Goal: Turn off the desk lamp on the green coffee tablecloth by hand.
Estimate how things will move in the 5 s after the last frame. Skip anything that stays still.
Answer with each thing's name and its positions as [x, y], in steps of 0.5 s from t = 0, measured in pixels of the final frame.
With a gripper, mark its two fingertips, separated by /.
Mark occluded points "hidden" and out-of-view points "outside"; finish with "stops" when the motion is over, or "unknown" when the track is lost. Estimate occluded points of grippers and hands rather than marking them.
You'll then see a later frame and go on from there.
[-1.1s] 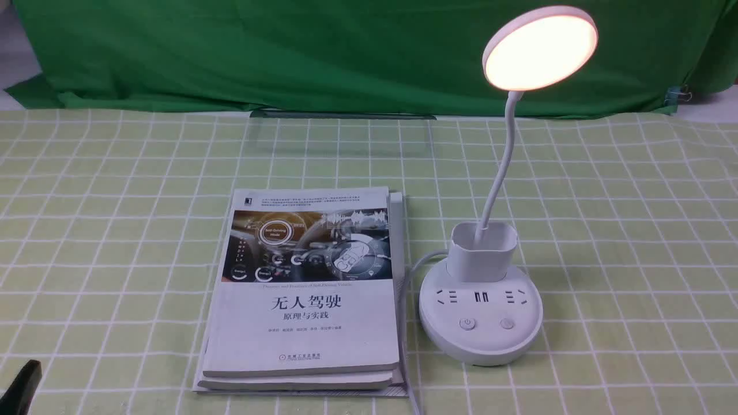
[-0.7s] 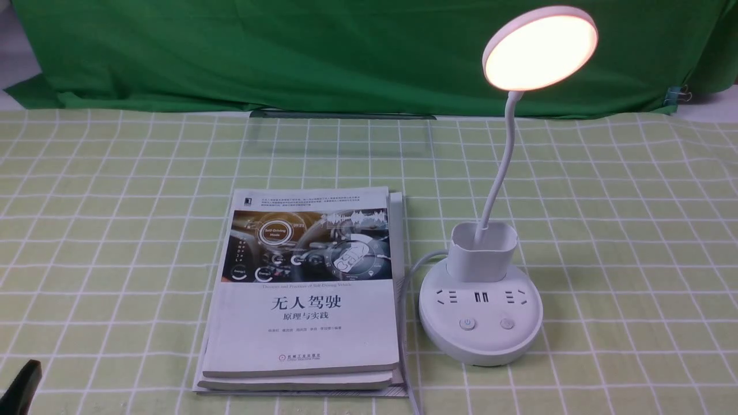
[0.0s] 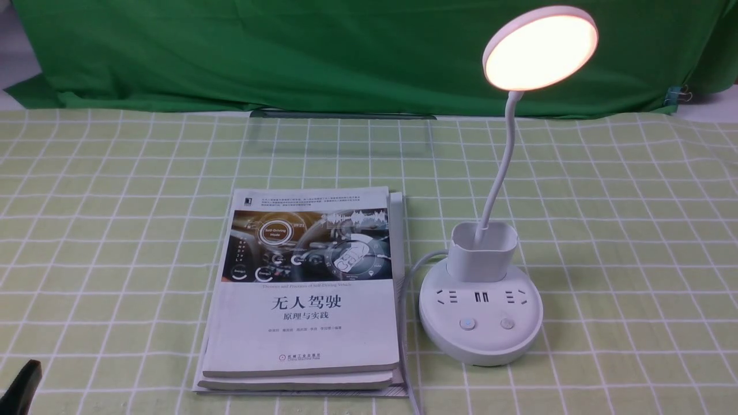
robot's right gripper: outside outside outside [612, 301]/[616, 299] [499, 291]/[502, 289] [492, 304]/[495, 302] [496, 279]/[499, 277] [491, 296]/[494, 294] [499, 279]/[502, 277] [498, 292]/[502, 290] [561, 303]/[565, 301]

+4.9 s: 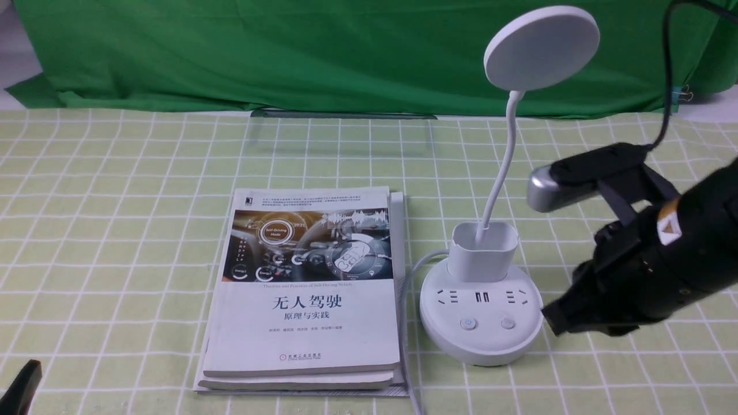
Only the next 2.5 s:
robot's right gripper: [552, 294]/[556, 292] [593, 279]/[596, 277] outside outside outside outside

